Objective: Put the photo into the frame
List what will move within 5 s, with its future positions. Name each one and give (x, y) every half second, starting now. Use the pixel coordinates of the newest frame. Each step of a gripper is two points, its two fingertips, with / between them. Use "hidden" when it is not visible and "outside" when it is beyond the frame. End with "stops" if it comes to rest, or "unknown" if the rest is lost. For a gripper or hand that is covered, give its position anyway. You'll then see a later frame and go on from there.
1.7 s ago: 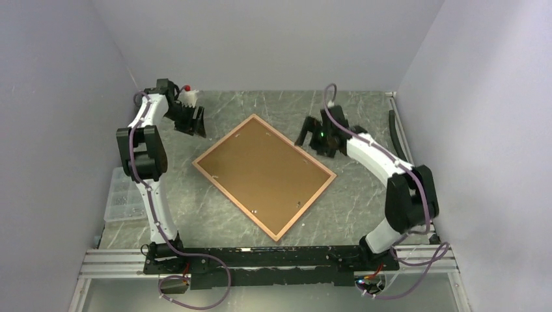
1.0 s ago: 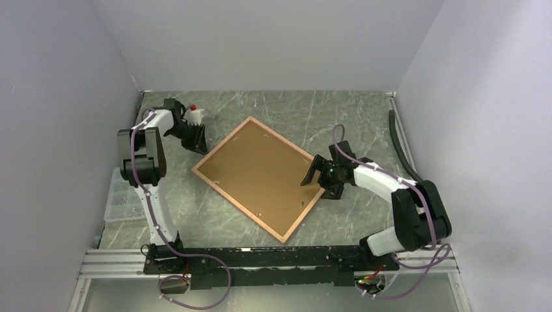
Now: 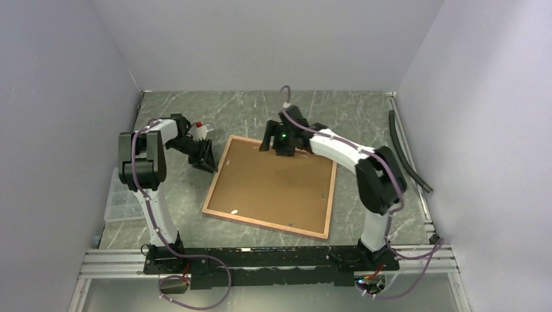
pink wooden picture frame with photo: (274, 185) (274, 185) (274, 185) (274, 185) (274, 185) (274, 185) (274, 185) (273, 177) (272, 170) stops
robot's left gripper: (213, 171)/(218, 170) (217, 172)/(218, 171) (217, 171)/(218, 171) (217, 171)/(218, 171) (217, 171)/(217, 171) (208, 166)/(209, 165) (209, 178)/(210, 178) (211, 191)/(211, 191) (229, 210)/(232, 212) (218, 166)/(226, 173) (204, 152)/(210, 153)
robot's right gripper: (261, 149)/(276, 153) (228, 157)/(240, 160) (220, 162)/(231, 165) (217, 159)/(228, 163) (215, 158)/(225, 162) (243, 145)/(260, 153) (327, 153)/(344, 168) (315, 148)/(331, 163) (278, 110)/(295, 121) (292, 110)/(310, 121) (305, 164)/(323, 176)

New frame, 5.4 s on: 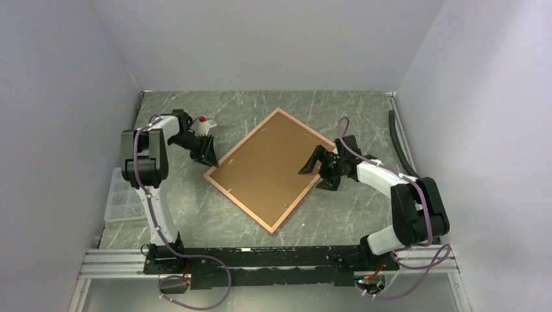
pink wooden picture frame with photo: (274, 167) (283, 170) (289, 172) stops
robot's left gripper: (215, 166)/(219, 166) (228, 183)/(230, 183) (229, 178)/(230, 178) (229, 178)/(231, 178) (231, 183)/(232, 183) (231, 183)/(232, 183) (230, 183)/(231, 183) (230, 183)/(231, 183) (230, 183)/(231, 183) (228, 179)/(232, 179) (237, 149)/(242, 149)
robot's right gripper: (300, 172)/(316, 185) (294, 162)/(312, 173) (249, 165)/(265, 172) (234, 171)/(248, 177) (231, 171)/(245, 177) (230, 170)/(244, 177) (229, 170)/(243, 176) (228, 169)/(243, 176) (227, 169)/(242, 176) (247, 148)/(263, 157) (269, 143)/(286, 153)

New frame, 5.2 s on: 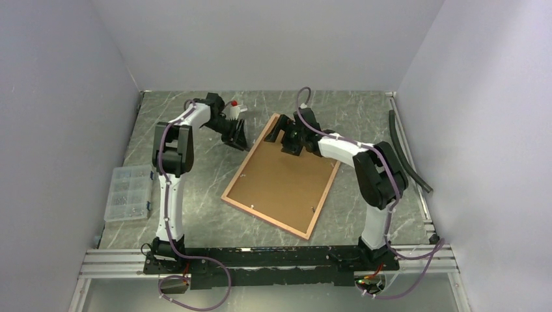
robot's left gripper: (243, 149)/(248, 149) (247, 151)/(250, 151) (249, 153)/(251, 153) (250, 153)/(251, 153) (250, 154)/(251, 153) (250, 154)/(251, 153) (250, 154)/(251, 153) (248, 154)/(250, 154) (225, 159)/(229, 159) (229, 178)/(232, 180) (233, 193)/(237, 195)
robot's right gripper: (266, 139)/(282, 149) (261, 131)/(275, 140) (256, 127)/(269, 136) (256, 127)/(269, 137) (255, 130)/(267, 139) (254, 129)/(266, 139) (252, 128)/(264, 138) (251, 127)/(265, 137) (323, 114)/(338, 130) (331, 148)/(346, 165) (284, 122)/(301, 132)

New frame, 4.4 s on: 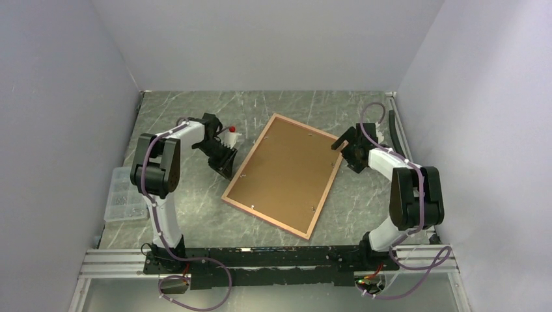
robot's left gripper: (228, 178)/(232, 179) (234, 188)/(237, 191) (243, 201)/(248, 206) (218, 150)/(227, 156) (219, 139)/(227, 139) (226, 148)/(231, 148) (224, 168)/(227, 168) (223, 172)/(226, 172) (227, 166)/(228, 166) stops
robot's right gripper: (333, 148)/(349, 164) (294, 126)/(311, 138) (253, 124)/(270, 132) (276, 111)/(293, 120) (300, 145)/(318, 156) (322, 164)/(340, 178) (301, 161)/(320, 172) (255, 152)/(271, 160) (242, 150)/(256, 158) (232, 151)/(246, 158) (230, 151)/(243, 159)

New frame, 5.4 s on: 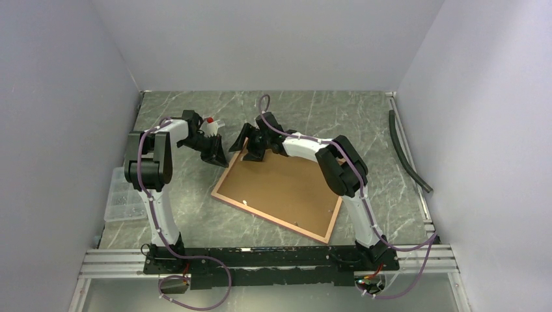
pink wooden picture frame with photo: (285, 181) (285, 181) (285, 181) (285, 181) (285, 181) (285, 181) (290, 183) (289, 182) (275, 180) (272, 176) (269, 170)
robot's left gripper: (228, 166)/(229, 166) (228, 166)/(229, 166) (228, 166)/(229, 166) (227, 166)/(228, 166) (207, 148)/(218, 149) (199, 162)/(212, 170) (196, 167)/(209, 180) (198, 174)/(206, 200) (214, 167)/(214, 189) (225, 168)/(224, 173) (223, 159)/(222, 166)
robot's right gripper: (230, 151)/(243, 159) (229, 150)/(242, 158) (228, 149)/(241, 158) (227, 149)/(241, 157) (256, 181)/(271, 175) (273, 222)/(285, 211) (274, 222)/(281, 215) (266, 213)/(267, 212) (251, 203)/(253, 202) (246, 198)/(256, 187) (255, 196)/(269, 170)

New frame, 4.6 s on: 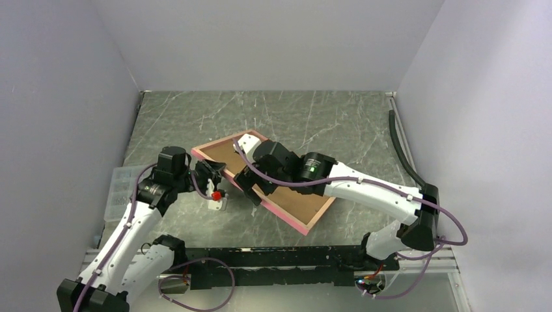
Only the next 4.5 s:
pink wooden picture frame with photo: (273, 175) (267, 168) (264, 159) (271, 145) (273, 137) (275, 151) (273, 158) (273, 163) stops
robot's left gripper: (225, 166)/(224, 171) (223, 159)/(222, 165) (221, 154)/(220, 162) (214, 134)/(219, 160) (198, 125)/(210, 149) (197, 146)/(207, 164) (193, 148)/(208, 164) (185, 150)/(202, 158) (180, 156)/(200, 158) (177, 159)/(198, 160)
robot's right gripper: (246, 194)/(264, 173) (261, 195)/(274, 170) (267, 176)/(271, 168) (267, 139)/(273, 134) (291, 117)/(296, 117) (305, 147)/(309, 149) (304, 158)/(309, 161) (307, 162)/(319, 168) (333, 147)/(354, 159) (366, 153)/(389, 165)

